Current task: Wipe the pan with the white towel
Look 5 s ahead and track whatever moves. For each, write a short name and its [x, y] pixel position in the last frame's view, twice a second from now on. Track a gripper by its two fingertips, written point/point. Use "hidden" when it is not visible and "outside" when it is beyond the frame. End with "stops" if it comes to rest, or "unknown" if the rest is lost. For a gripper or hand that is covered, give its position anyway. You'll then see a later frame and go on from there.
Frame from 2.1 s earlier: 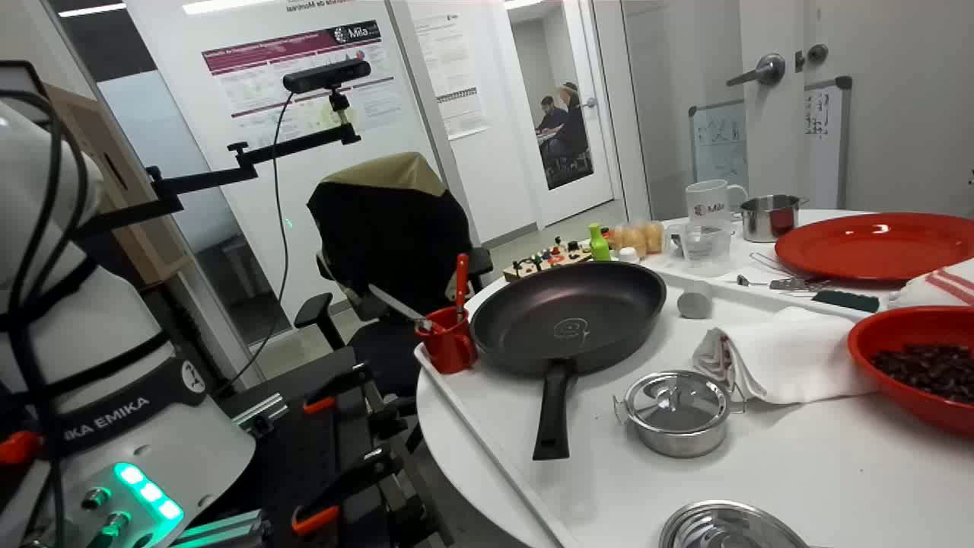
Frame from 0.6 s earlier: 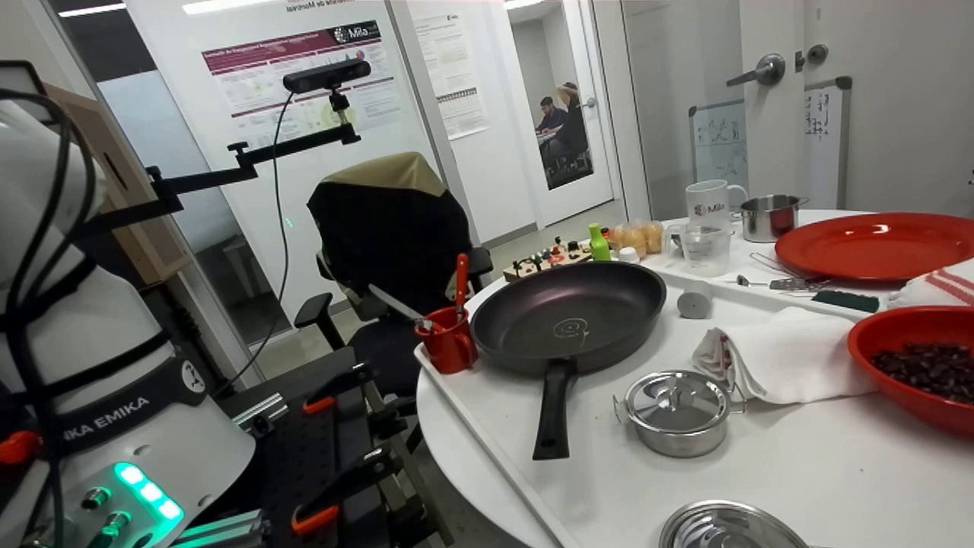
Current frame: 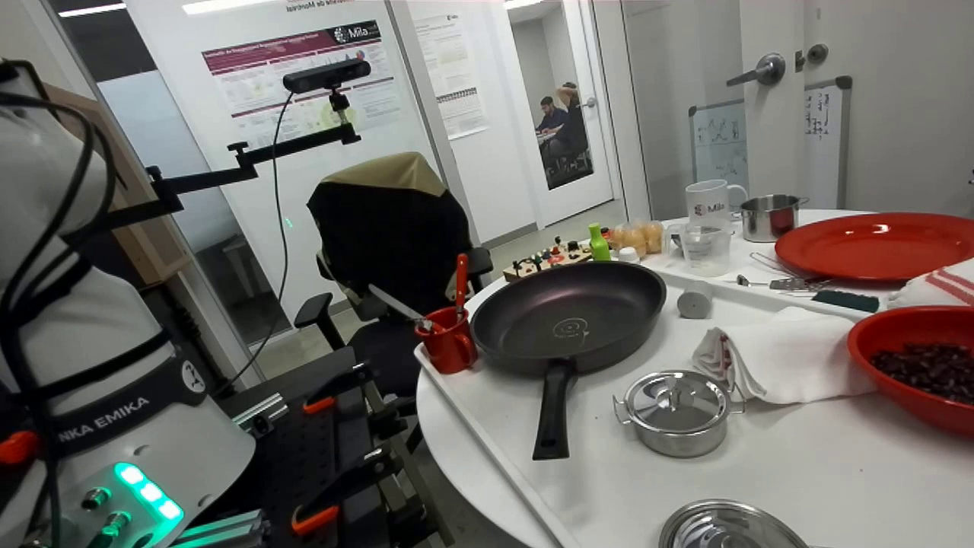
gripper: outside [831, 50]/[747, 60] [827, 131]/[751, 130] [828, 135]/[755, 134] [813, 167]/[741, 160] [805, 250]/[735, 233] [811, 317]/[744, 289] [828, 345]/[762, 312] [828, 379]/[766, 341] [812, 385]/[775, 360] [800, 371]/[789, 364]

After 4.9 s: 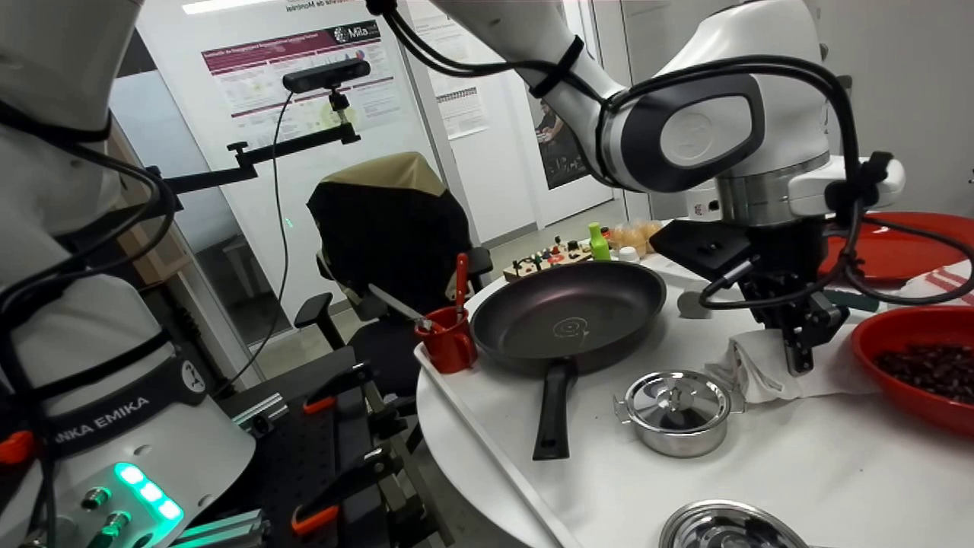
white towel: [791, 359] [789, 350] [770, 280] [694, 243] [606, 268] [579, 290] [581, 300] [579, 306] [569, 310] [549, 312] [529, 314]
gripper: [801, 372]/[789, 364] [796, 364]/[786, 357] [771, 290]/[761, 285] [694, 246]/[684, 243] [612, 270]/[603, 268] [583, 292]/[575, 290] [586, 300]/[578, 298] [592, 303]/[584, 301] [570, 316]/[562, 313] [540, 321]/[532, 319] [522, 317]/[514, 316]

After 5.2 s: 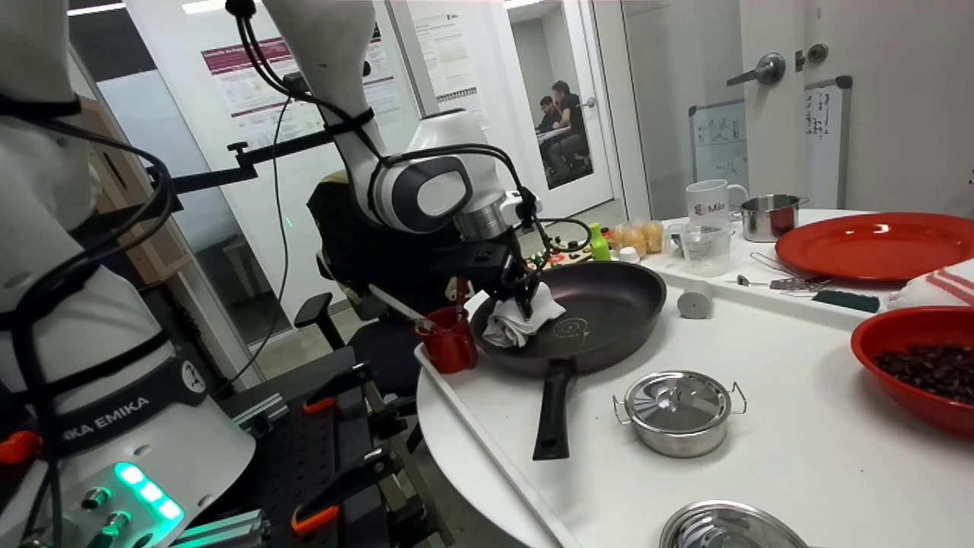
white towel: [521, 315] [554, 301] [574, 301] [599, 301] [610, 310] [599, 320] [572, 331] [527, 335] [510, 329] [507, 318] [520, 304]
gripper: [527, 316]/[519, 316] [557, 302]/[550, 302] [576, 305]/[569, 305] [604, 302]/[596, 302] [619, 314]/[610, 313] [622, 328]/[613, 328] [575, 344]/[566, 344] [530, 345]/[522, 345] [513, 339]/[505, 339] [509, 325]/[501, 325] [523, 302]/[516, 303]

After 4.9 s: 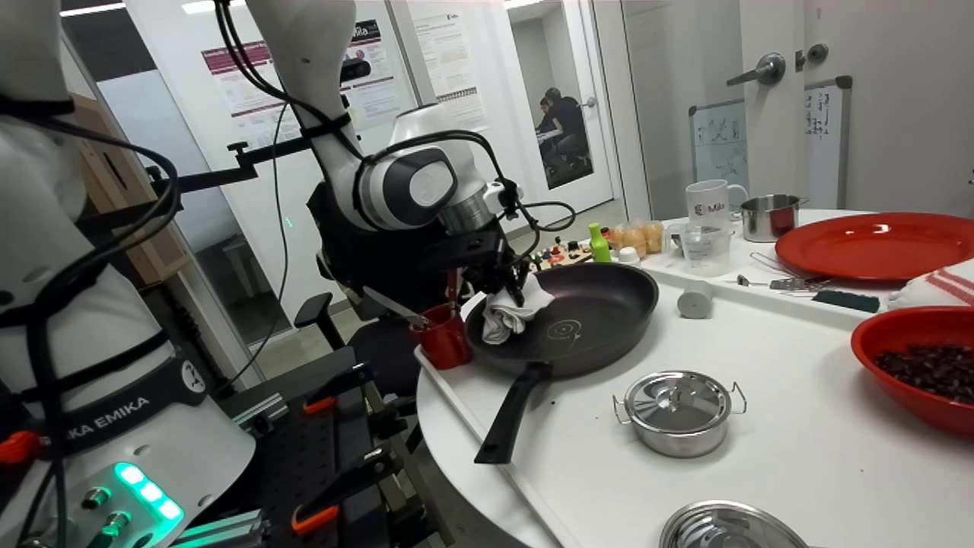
white towel: [514, 306] [536, 297] [561, 294] [582, 295] [606, 299] [619, 306] [617, 312] [600, 320] [556, 328] [531, 328] [541, 326]
gripper: [519, 305]/[511, 306] [539, 300]/[531, 301] [564, 295]/[557, 296] [588, 291]/[581, 292] [616, 293]/[608, 294] [634, 303]/[626, 304] [631, 317]/[622, 317] [608, 332]/[599, 332] [557, 339]/[550, 339] [532, 334]/[524, 334] [539, 330]/[531, 331]

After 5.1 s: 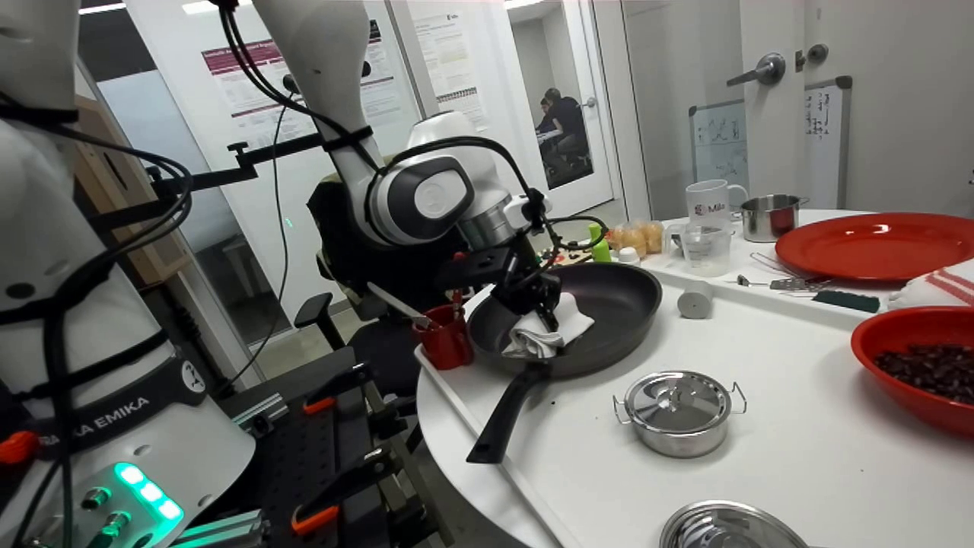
white towel: [548, 326] [591, 324] [606, 317] [597, 304] [581, 298] [560, 300] [532, 314] [519, 326] [539, 332] [560, 330] [582, 299]
gripper: [552, 330]/[544, 330] [598, 333]/[590, 332] [612, 323]/[604, 323] [601, 306]/[594, 306] [586, 301]/[579, 301] [562, 300]/[555, 301] [528, 312]/[521, 313] [519, 332]/[511, 332] [542, 343]/[534, 343] [561, 341]/[553, 341] [581, 318]/[573, 318]

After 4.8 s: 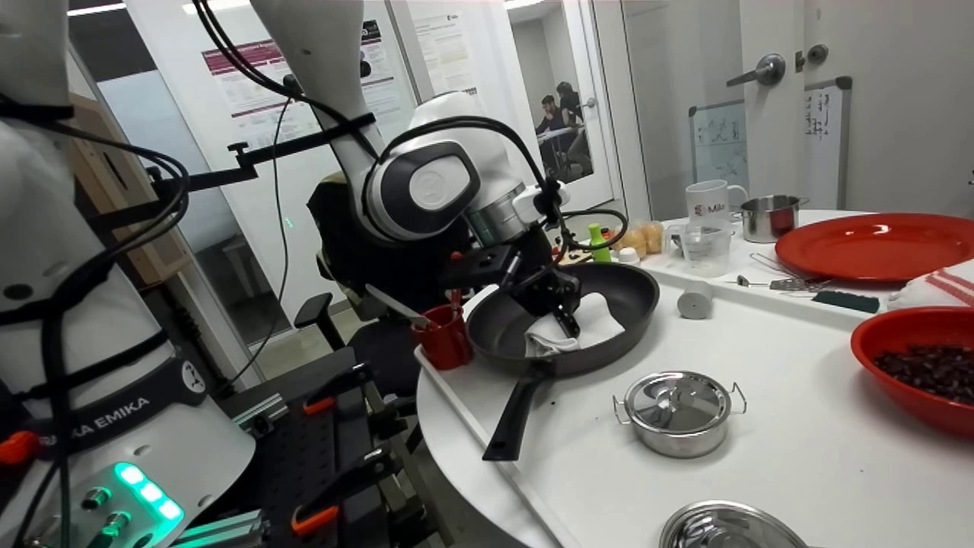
white towel: [574, 326] [594, 260] [637, 209] [707, 196] [704, 230] [683, 273] [673, 284] [668, 278] [681, 268] [702, 258] [728, 279]
gripper: [574, 334]/[566, 334] [595, 266]/[587, 266] [634, 211]/[626, 212] [712, 195]/[701, 196] [708, 249]/[697, 248] [691, 280]/[681, 278] [659, 302]/[650, 300] [665, 291]/[656, 289] [658, 262]/[650, 261] [690, 258]/[681, 257] [726, 278]/[717, 276]

